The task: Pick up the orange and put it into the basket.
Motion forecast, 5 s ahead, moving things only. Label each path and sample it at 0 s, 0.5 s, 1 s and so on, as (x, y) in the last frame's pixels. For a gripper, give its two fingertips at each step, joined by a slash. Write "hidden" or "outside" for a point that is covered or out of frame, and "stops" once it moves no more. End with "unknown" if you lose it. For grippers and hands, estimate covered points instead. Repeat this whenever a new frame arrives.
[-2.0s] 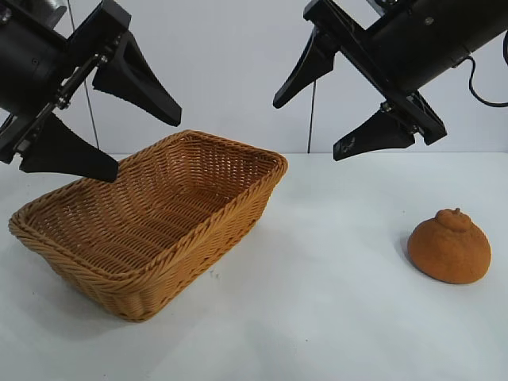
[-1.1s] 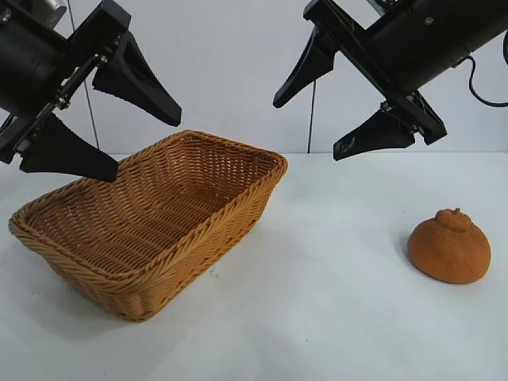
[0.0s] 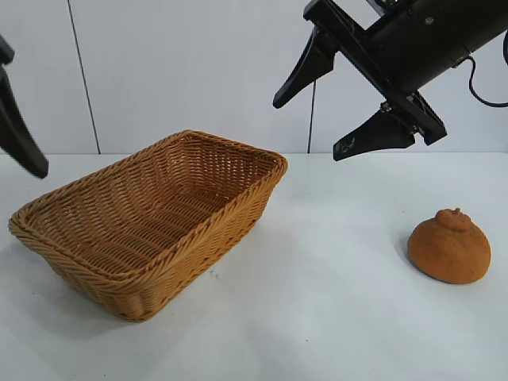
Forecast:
brown wicker basket: (148, 223) (148, 223) (148, 223) (148, 223) (148, 223) (150, 224) (165, 225) (194, 187) (204, 204) (213, 230) (216, 242)
left gripper: (44, 175)/(0, 218) (54, 170)/(0, 222) (52, 167)/(0, 221) (61, 149)/(0, 203) (96, 223)/(23, 284) (108, 257)/(46, 313) (73, 264)/(62, 284) (96, 208)/(80, 219) (103, 207)/(83, 211) (114, 228)/(91, 231) (142, 203)/(88, 220)

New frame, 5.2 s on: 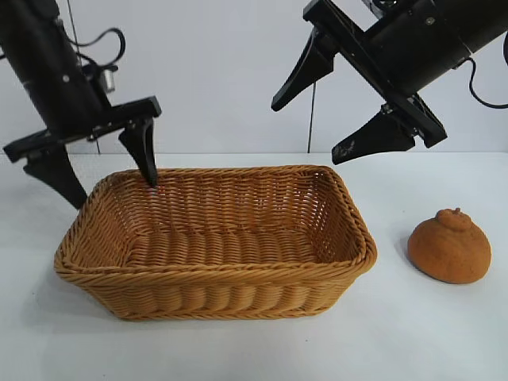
orange with knobby top: (448, 248) (448, 248) (448, 248) (448, 248) (448, 248) (448, 248) (448, 248) (448, 248) (449, 244) (457, 203) (443, 124)
left gripper: (154, 186)/(84, 209) (42, 122)/(14, 131) outside outside outside outside outside outside outside outside outside
right gripper: (274, 110)/(333, 160) (274, 110)/(333, 160) (274, 109)/(334, 160) (274, 109)/(334, 159) (274, 109)/(335, 159) (348, 115)/(419, 144) (425, 120)/(493, 135) (440, 176)/(505, 190) (440, 232)/(490, 235) (459, 204)/(483, 196) (443, 126)/(470, 117)

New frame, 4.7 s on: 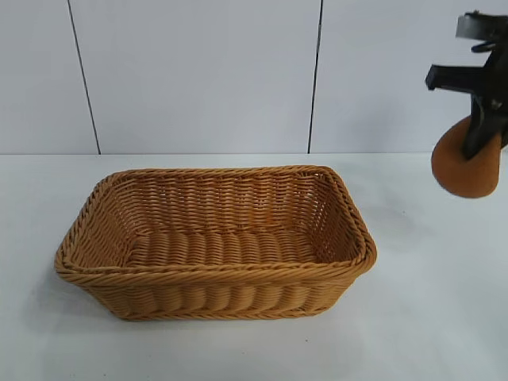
orange with knobby top: (466, 156) (419, 102) (248, 124) (228, 231) (227, 237) stops
right gripper: (467, 158)/(492, 151) (418, 104)/(447, 94) (249, 128)/(277, 119) (226, 238)/(250, 229) (203, 218)/(269, 221) (247, 124)/(323, 115) (355, 100)/(426, 96) (448, 97)/(499, 97) (482, 147)/(506, 149) outside outside

